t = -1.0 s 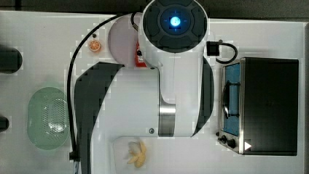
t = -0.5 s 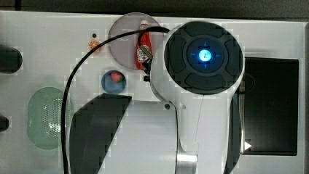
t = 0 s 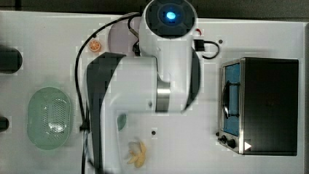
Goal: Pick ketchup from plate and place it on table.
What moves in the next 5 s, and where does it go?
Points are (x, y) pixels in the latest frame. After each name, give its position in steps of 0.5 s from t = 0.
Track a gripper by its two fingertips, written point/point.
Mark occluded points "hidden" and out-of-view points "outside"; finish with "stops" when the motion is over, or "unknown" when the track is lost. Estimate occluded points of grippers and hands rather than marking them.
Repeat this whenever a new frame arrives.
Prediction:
red ketchup bottle: hidden hidden hidden (143, 46) hidden hidden (143, 52) hidden hidden hidden hidden
gripper: (167, 76)/(144, 58) (156, 71)/(136, 63) (157, 60)/(136, 58) (154, 48)/(134, 46) (154, 49)/(137, 49) (150, 46)/(137, 46) (151, 54)/(138, 54) (165, 36)/(148, 34) (188, 62)/(169, 58) (180, 94)/(165, 91) (172, 107)/(158, 103)

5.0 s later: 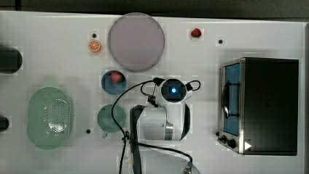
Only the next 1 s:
gripper: (172, 107)/(158, 103) (176, 94)/(156, 88) (182, 69)/(162, 55)

